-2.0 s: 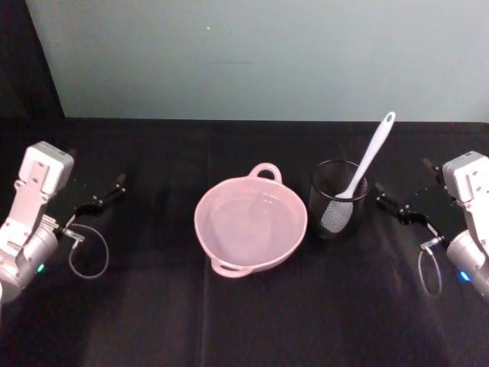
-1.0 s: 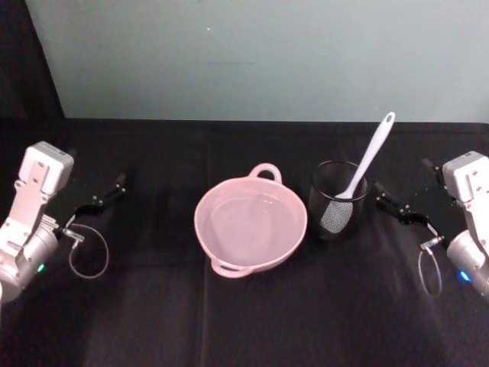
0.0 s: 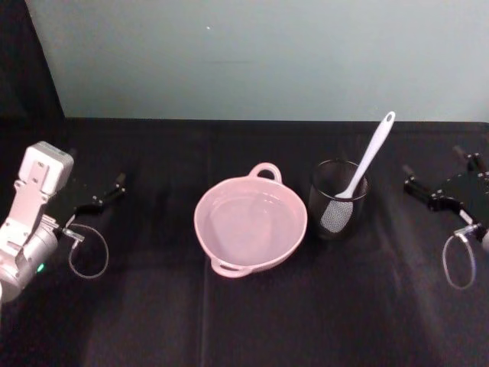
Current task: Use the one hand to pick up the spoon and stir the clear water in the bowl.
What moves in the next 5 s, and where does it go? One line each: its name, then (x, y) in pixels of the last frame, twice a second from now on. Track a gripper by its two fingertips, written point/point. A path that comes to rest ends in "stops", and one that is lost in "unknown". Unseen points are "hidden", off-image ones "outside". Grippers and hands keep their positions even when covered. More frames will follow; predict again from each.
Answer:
white spatula spoon: (358, 176) (358, 176) (358, 176) (358, 176) (358, 176) (358, 176) (357, 176) (362, 159) (364, 102) (293, 114) (256, 159)
robot's right gripper: (406, 171)/(453, 152) (413, 160)/(453, 153) (387, 150)/(411, 160) (360, 140)/(387, 146) (354, 138)/(381, 142) (358, 138)/(378, 142) (366, 140)/(372, 141) (370, 128)/(374, 128) (375, 64)/(380, 61) (296, 68)/(301, 64) (247, 139)/(251, 134)

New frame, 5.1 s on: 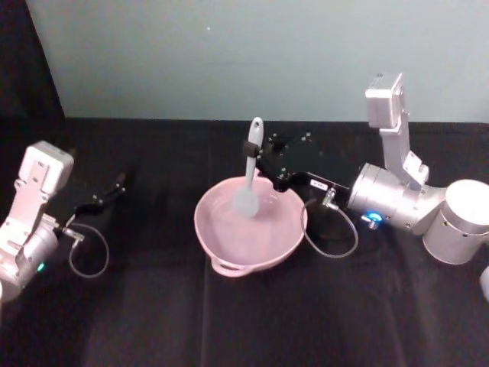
white spatula spoon: (251, 169) (255, 165) (259, 167) (262, 198) (246, 196) (257, 175) (284, 173) (296, 178) (274, 191) (249, 184) (247, 174)
robot's right gripper: (245, 147)/(249, 142) (228, 162)/(232, 157) (257, 137)/(262, 132) (265, 176)/(269, 170) (224, 177)/(228, 172) (244, 142)/(249, 138) (272, 147)/(277, 142) (300, 154)/(304, 149) (270, 172)/(273, 166) (234, 174)/(238, 169) (240, 144)/(245, 140)

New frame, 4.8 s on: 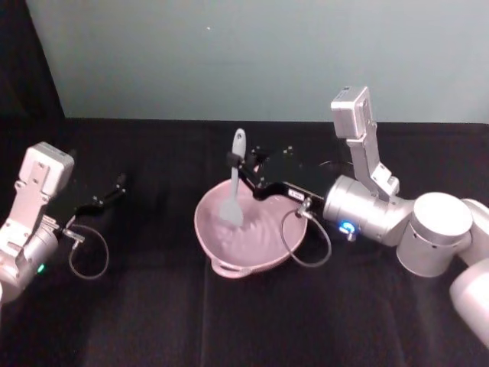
white spatula spoon: (235, 180) (265, 164) (262, 190) (234, 180) (263, 159) (264, 187) (238, 185) (260, 163) (271, 174) stops
robot's right gripper: (229, 157)/(233, 152) (260, 140)/(264, 136) (256, 167)/(261, 162) (229, 157)/(234, 152) (260, 135)/(265, 131) (259, 163)/(263, 158) (227, 161)/(232, 156) (256, 135)/(261, 130) (259, 156)/(264, 151) (224, 161)/(229, 157) (250, 131)/(255, 127)

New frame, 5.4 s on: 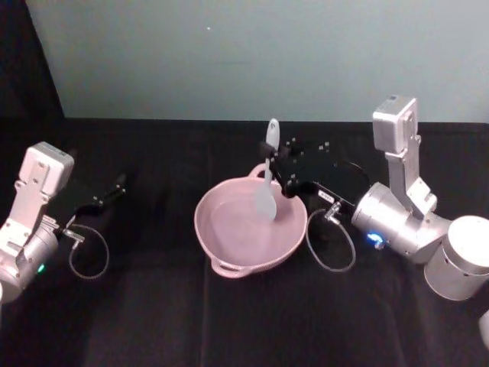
white spatula spoon: (268, 174) (261, 169) (253, 165) (269, 154) (290, 142) (329, 127) (367, 118) (361, 140) (354, 155) (347, 169) (346, 172)
robot's right gripper: (263, 146)/(268, 142) (227, 169)/(231, 164) (237, 142)/(242, 138) (263, 142)/(269, 138) (284, 125)/(289, 122) (353, 74)/(357, 73) (382, 79)/(386, 79) (370, 109)/(374, 109) (360, 130)/(364, 129) (355, 137)/(359, 137) (354, 137)/(359, 136)

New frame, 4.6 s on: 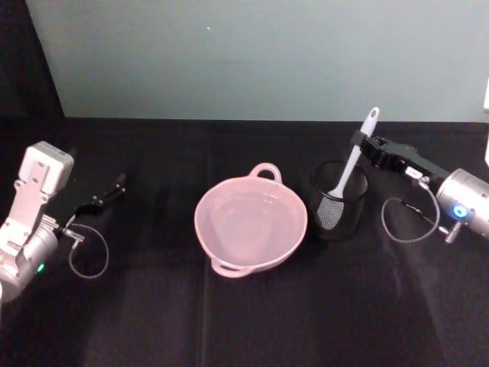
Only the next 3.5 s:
robot's right gripper: (355, 137)/(359, 137) (352, 137)/(359, 136) (345, 137)/(364, 135) (339, 147)/(371, 136) (351, 153)/(390, 130) (366, 152)/(408, 126) (428, 157)/(477, 142) (443, 157)/outside

